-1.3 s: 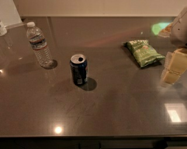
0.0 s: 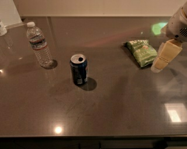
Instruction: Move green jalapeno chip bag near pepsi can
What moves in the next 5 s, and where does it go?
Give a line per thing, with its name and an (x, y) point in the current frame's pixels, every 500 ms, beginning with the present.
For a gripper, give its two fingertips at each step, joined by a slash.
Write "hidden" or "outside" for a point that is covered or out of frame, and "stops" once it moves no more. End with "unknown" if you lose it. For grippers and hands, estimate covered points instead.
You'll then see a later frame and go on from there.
green jalapeno chip bag: (143, 53) (143, 53) (143, 53) (143, 53) (143, 53) (145, 52) (144, 50) (143, 48) (141, 47) (133, 50) (124, 55)
robot gripper: (155, 71)/(162, 31) (151, 67)/(162, 32) (148, 66)/(163, 36) (145, 64)/(160, 39) (141, 62)/(155, 41) (140, 62)/(151, 43) (140, 59)/(148, 46) (140, 55)/(145, 48) (139, 55)/(143, 49) (132, 57)/(136, 51) (124, 62)/(128, 56)

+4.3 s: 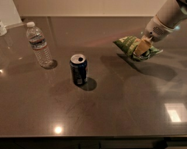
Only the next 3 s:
green jalapeno chip bag: (136, 49) (127, 54) (119, 58) (112, 62) (105, 65) (104, 67) (102, 69)
robot gripper: (135, 56)/(139, 50) (127, 60)/(131, 54) (120, 65)/(124, 59) (113, 69)/(117, 62) (105, 72)/(109, 65) (102, 76)/(108, 62) (99, 80)/(107, 58)

